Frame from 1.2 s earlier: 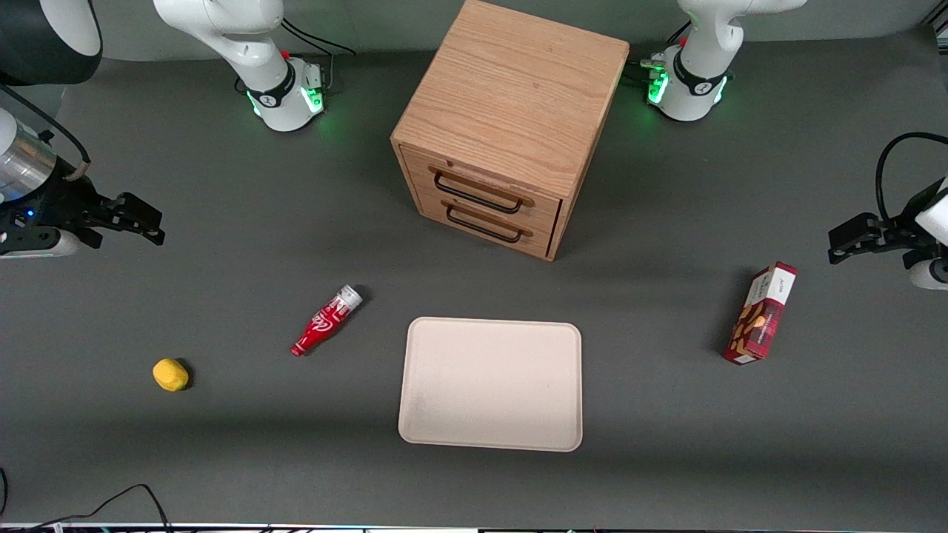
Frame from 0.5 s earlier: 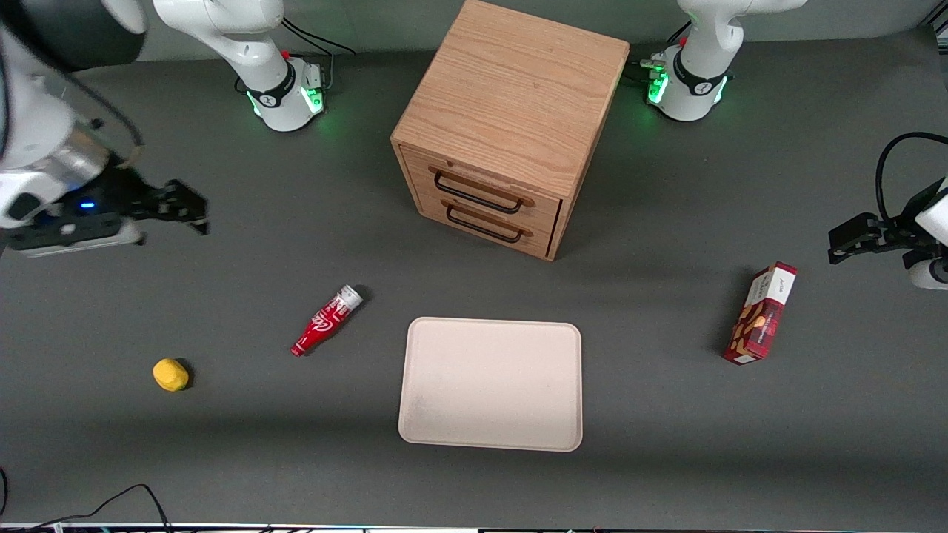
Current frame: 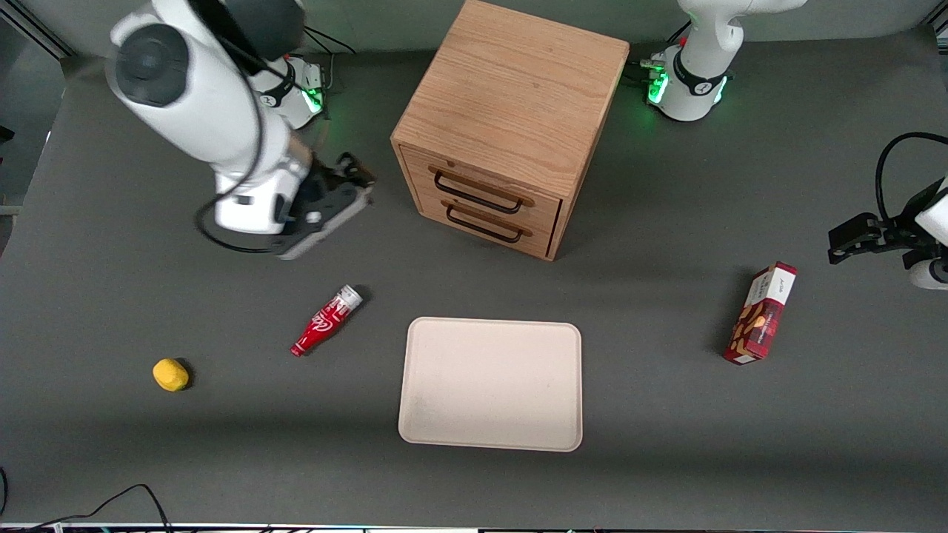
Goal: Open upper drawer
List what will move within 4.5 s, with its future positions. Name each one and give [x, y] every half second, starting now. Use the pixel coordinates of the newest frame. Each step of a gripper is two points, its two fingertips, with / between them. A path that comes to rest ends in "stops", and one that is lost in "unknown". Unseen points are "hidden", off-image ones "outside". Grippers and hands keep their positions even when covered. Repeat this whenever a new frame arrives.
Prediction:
wooden upper drawer with black handle: [504, 133] [504, 133] [504, 133] [502, 137] [492, 161] [477, 196] [462, 229] [457, 240] stops
gripper: [319, 235]/[365, 201] [441, 224]/[470, 182] [455, 232]/[477, 190] [460, 244]/[480, 202] [441, 276]/[459, 233] [417, 320]/[439, 276] [392, 361]/[416, 317] [383, 374]/[408, 330] [392, 370]/[420, 325] [320, 368]/[357, 321]

